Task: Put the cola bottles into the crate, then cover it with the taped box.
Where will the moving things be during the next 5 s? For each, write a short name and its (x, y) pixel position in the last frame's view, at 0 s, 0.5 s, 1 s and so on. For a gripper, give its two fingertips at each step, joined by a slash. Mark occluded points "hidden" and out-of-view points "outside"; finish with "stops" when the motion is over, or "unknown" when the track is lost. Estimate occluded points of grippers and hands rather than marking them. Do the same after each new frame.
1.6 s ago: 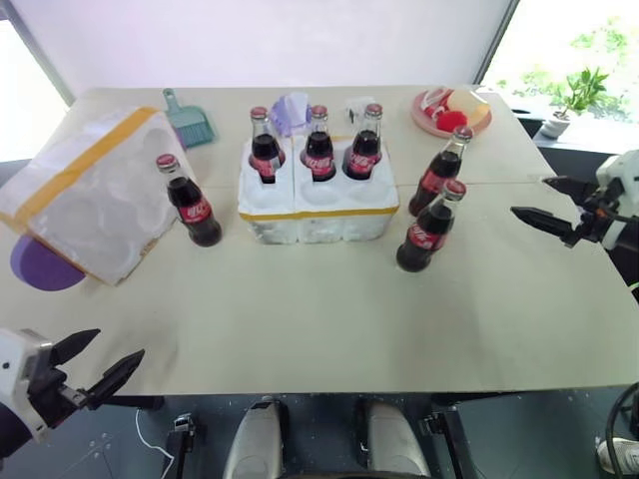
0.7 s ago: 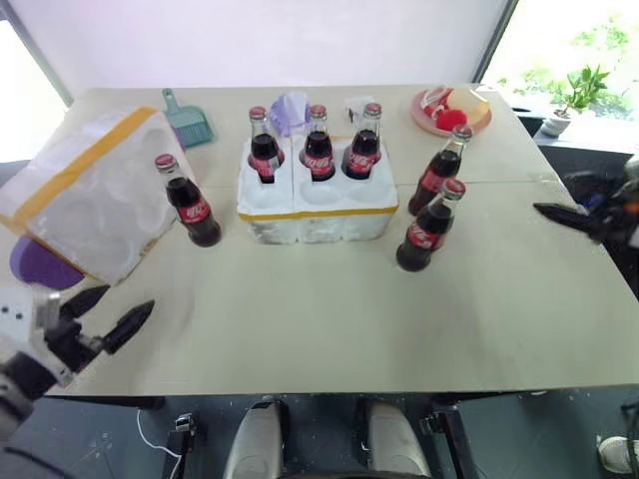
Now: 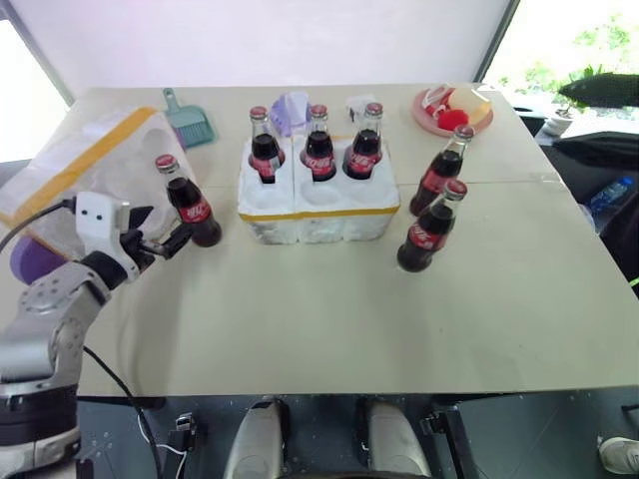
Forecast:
glass cola bottle: (190, 204) (195, 204) (198, 192) (208, 149) (260, 160) (268, 179) stops
glass cola bottle: (430, 229) (430, 229) (430, 229) (430, 229) (430, 229) (430, 229) (430, 229) (431, 229) (433, 230) (402, 167) (349, 123)
left gripper: (153, 207)/(194, 224) (174, 200)/(212, 214) (197, 186)/(230, 199) (231, 154)/(254, 170) (274, 163)/(292, 180) (261, 164)/(287, 191) (240, 180)/(261, 221) (288, 232)/(305, 275) (288, 229)/(307, 270) (281, 221)/(302, 260) (267, 209)/(292, 246)
right gripper: (557, 92)/(551, 143) (531, 107)/(529, 163) (507, 121)/(508, 181) (497, 133)/(494, 190) (495, 145)/(486, 197) (505, 161)/(490, 205) (521, 221)/(494, 244) (463, 233)/(431, 248) (439, 229)/(409, 243) (395, 172)/(369, 185) (339, 133)/(318, 150)

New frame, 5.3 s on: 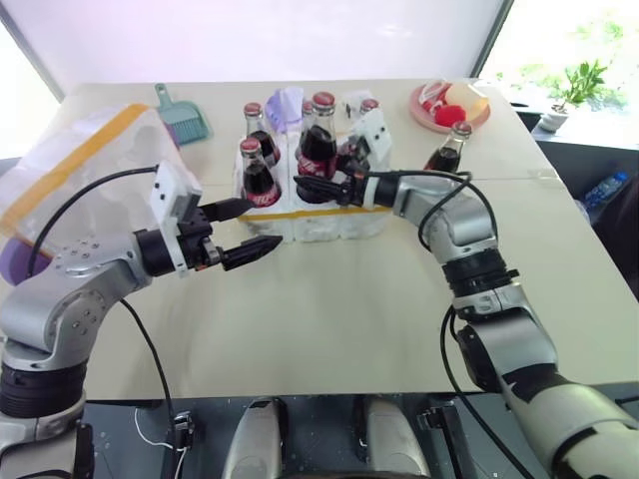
glass cola bottle: (318, 152) (321, 174) stops
glass cola bottle: (439, 176) (439, 176) (439, 176) (441, 175) (440, 168) (403, 126) (372, 160) (372, 176) stops
left gripper: (255, 203)/(283, 237) (260, 198)/(290, 234) (272, 196)/(299, 233) (276, 194)/(302, 232) (274, 193)/(300, 231) (273, 193)/(300, 231) (272, 193)/(299, 231) (253, 190)/(283, 230) (27, 207)/(67, 257) (22, 224)/(64, 264) (16, 242)/(61, 271)
right gripper: (312, 161)/(294, 179) (345, 163)/(321, 189) (454, 187)/(419, 204) (458, 172)/(428, 183) (442, 157)/(417, 166) (400, 119)/(374, 131) (366, 159)/(346, 176) (392, 152)/(361, 177) (464, 113)/(454, 159) (462, 105)/(456, 158) (459, 96)/(457, 157)

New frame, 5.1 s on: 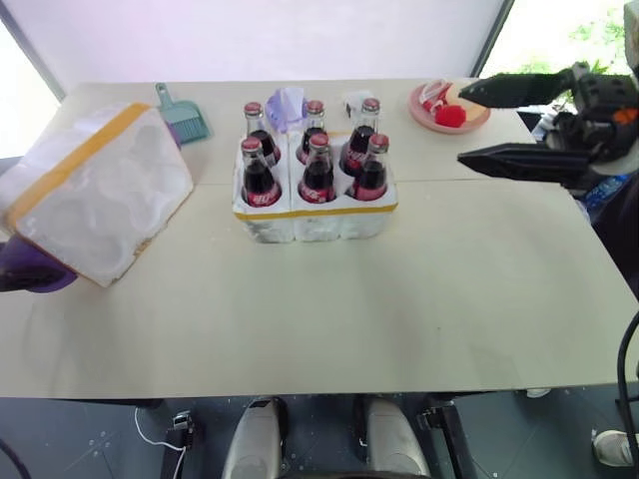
white foam box with yellow tape: (93, 193) (103, 167) (112, 140) (108, 138) (105, 140) (102, 142) (100, 144) (101, 139) (92, 134) (82, 52) (312, 52)
left gripper: (15, 245)/(60, 272) (46, 211)/(75, 230) (59, 167)/(79, 181) (55, 168)/(68, 184) (55, 179)/(69, 195) (55, 191)/(69, 206) (51, 202)/(66, 217) (64, 197)/(79, 209) (70, 197)/(82, 205) (62, 131)/(75, 141) (208, 87)/(210, 101)
right gripper: (458, 95)/(457, 157) (460, 102)/(455, 161) (462, 110)/(453, 166) (463, 115)/(451, 169) (459, 116)/(446, 168) (455, 117)/(441, 167) (449, 118)/(433, 167) (447, 116)/(432, 164) (449, 120)/(433, 168) (452, 129)/(440, 177) (466, 138)/(448, 182)

